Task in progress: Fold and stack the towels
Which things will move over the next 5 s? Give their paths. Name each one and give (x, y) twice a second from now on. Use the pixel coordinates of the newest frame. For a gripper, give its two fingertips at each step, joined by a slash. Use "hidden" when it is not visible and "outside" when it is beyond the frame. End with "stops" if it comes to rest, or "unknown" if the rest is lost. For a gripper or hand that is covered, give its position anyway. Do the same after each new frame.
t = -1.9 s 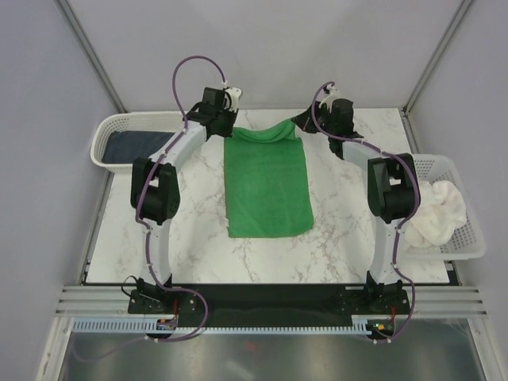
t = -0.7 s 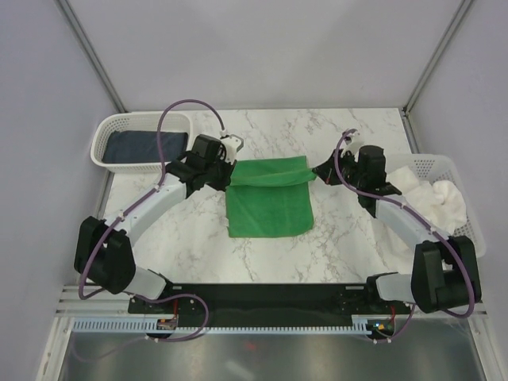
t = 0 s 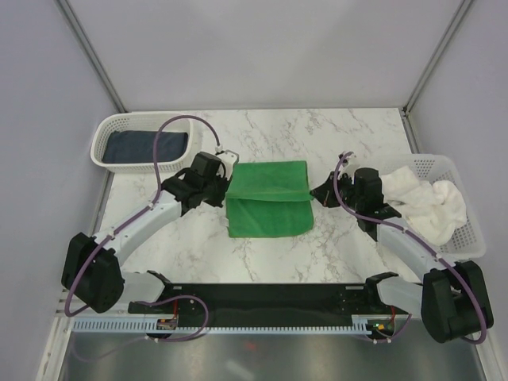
robot's left gripper: (223, 197)/(223, 197) (228, 210)/(228, 210) (231, 221)/(231, 221) (230, 231)/(230, 231) (225, 235)/(232, 239) (243, 211)/(249, 213) (242, 234)/(247, 235) (251, 229)/(256, 229) (252, 219)/(259, 220) (225, 195)/(233, 194) (223, 175)/(232, 174)
robot's right gripper: (311, 192)/(311, 192) (314, 198)/(314, 198) (315, 211)/(315, 211) (314, 222)/(314, 222) (314, 226)/(319, 227) (309, 213)/(312, 213) (311, 226)/(314, 227) (301, 222)/(304, 223) (303, 216)/(307, 217) (304, 198)/(310, 198) (304, 172)/(312, 173)

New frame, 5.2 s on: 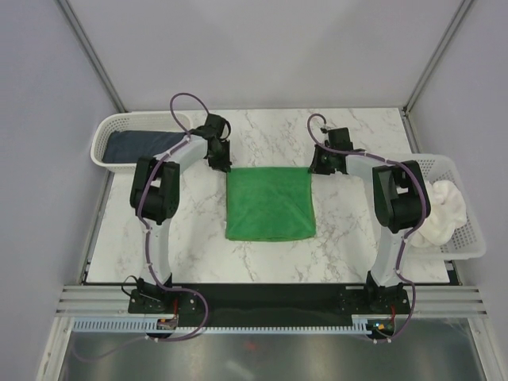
green towel: (270, 204) (270, 194) (270, 194) (270, 194) (270, 194) (270, 194) (270, 194) (270, 194) (271, 195) stops
robot's left gripper: (227, 171)/(230, 171) (225, 162)/(233, 161) (228, 172)/(238, 171) (233, 235)/(241, 235) (234, 233)/(240, 232) (223, 221)/(235, 219) (225, 228)/(234, 226) (226, 227)/(237, 225) (234, 226)/(234, 226) (229, 228)/(233, 227) (230, 172)/(243, 170)
robot's right gripper: (310, 171)/(311, 172) (308, 160)/(311, 160) (312, 170)/(320, 172) (314, 205)/(317, 206) (312, 200)/(312, 200) (313, 197)/(313, 197) (314, 193)/(314, 193) (310, 205)/(319, 209) (310, 221)/(311, 222) (313, 229)/(317, 232) (314, 185)/(323, 188)

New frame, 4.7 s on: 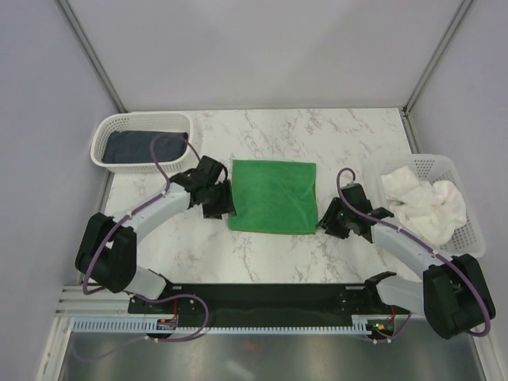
green towel: (273, 197) (273, 197) (273, 197) (273, 197) (273, 197) (273, 197) (273, 197) (273, 196) (272, 192) (273, 146) (278, 162)
robot's left gripper: (222, 216)/(235, 213) (225, 162)/(238, 161) (229, 159)/(240, 160) (231, 157)/(239, 159) (234, 160)/(240, 161) (232, 161)/(238, 162) (234, 159)/(238, 160) (235, 162)/(237, 163) (236, 158)/(236, 158) (225, 116)/(225, 116) (219, 135)/(219, 135)
robot's right gripper: (317, 226)/(325, 231) (310, 168)/(319, 170) (311, 165)/(320, 165) (308, 164)/(315, 163) (309, 165)/(313, 164) (310, 166)/(314, 165) (311, 166)/(313, 166) (310, 166)/(313, 166) (311, 164)/(311, 164) (325, 112)/(325, 112) (337, 129)/(337, 129)

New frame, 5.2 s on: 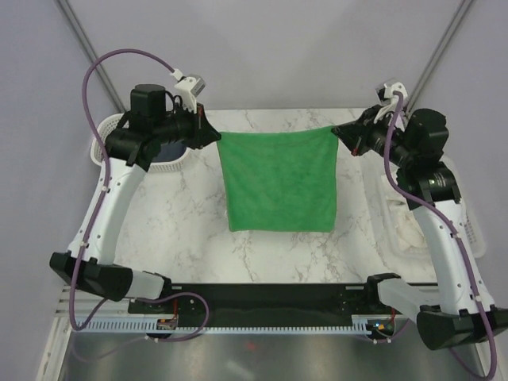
green towel: (279, 181) (273, 180) (267, 177) (264, 177) (264, 185) (264, 188) stops
robot's left gripper: (220, 135)/(220, 135) (233, 147)/(233, 147) (227, 141)/(227, 141) (223, 153)/(223, 153) (221, 179)/(221, 179) (220, 176)/(220, 176) (220, 191)/(220, 191) (217, 196)/(221, 197) (222, 184)/(228, 185) (216, 190)/(227, 188) (220, 190)/(231, 188)
robot's right gripper: (333, 128)/(333, 128) (306, 153)/(306, 153) (305, 141)/(305, 141) (309, 151)/(309, 151) (305, 180)/(305, 180) (305, 177)/(305, 177) (306, 190)/(306, 190) (304, 197)/(309, 197) (303, 184)/(307, 185) (302, 202)/(306, 203) (303, 169)/(315, 170)

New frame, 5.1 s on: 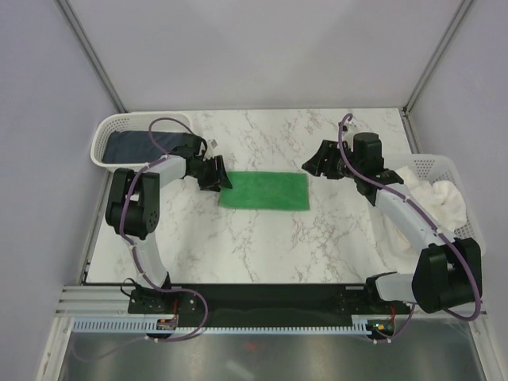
green towel: (264, 190) (265, 189) (258, 178) (221, 154) (183, 140) (163, 140) (156, 143) (153, 144) (151, 144) stops
robot's left gripper: (221, 190)/(232, 187) (238, 190)/(239, 190) (229, 160)/(229, 160) (196, 134)/(196, 134) (145, 133)/(145, 133) (130, 134)/(130, 134) (121, 139)/(121, 139) (110, 138)/(123, 136) (148, 122)/(168, 120) (237, 159)/(260, 163) (233, 188)/(254, 194)
robot's right gripper: (303, 167)/(316, 168) (304, 167)/(318, 169) (306, 161)/(319, 162) (305, 160)/(319, 160) (304, 161)/(317, 161) (300, 163)/(313, 163) (299, 166)/(312, 166) (298, 167)/(311, 168) (305, 154)/(320, 155) (393, 135)/(416, 152) (417, 193)/(431, 211)

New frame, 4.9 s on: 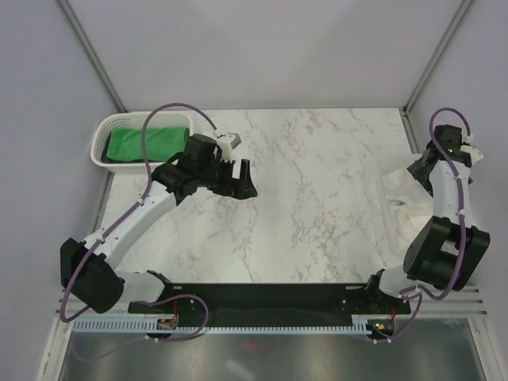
white towel: (423, 205) (422, 199) (386, 108) (307, 158) (286, 172) (288, 171) (288, 172) (289, 174) (289, 178) (286, 184) (284, 184)
robot's left gripper: (235, 187)/(256, 193) (231, 180)/(253, 186) (209, 143)/(233, 142) (205, 182)/(226, 182) (222, 191)/(241, 188) (249, 187)/(266, 186) (240, 189)/(258, 187) (222, 173)/(240, 170) (230, 168)/(244, 172) (213, 169)/(230, 165) (211, 186)/(228, 181)
robot's right gripper: (418, 180)/(435, 199) (434, 176)/(434, 176) (380, 46)/(380, 46) (283, 161)/(284, 161) (291, 166)/(309, 168) (295, 212)/(309, 211) (293, 227)/(305, 224) (280, 142)/(280, 142) (270, 157)/(270, 157) (251, 178)/(252, 178) (264, 207)/(275, 202)

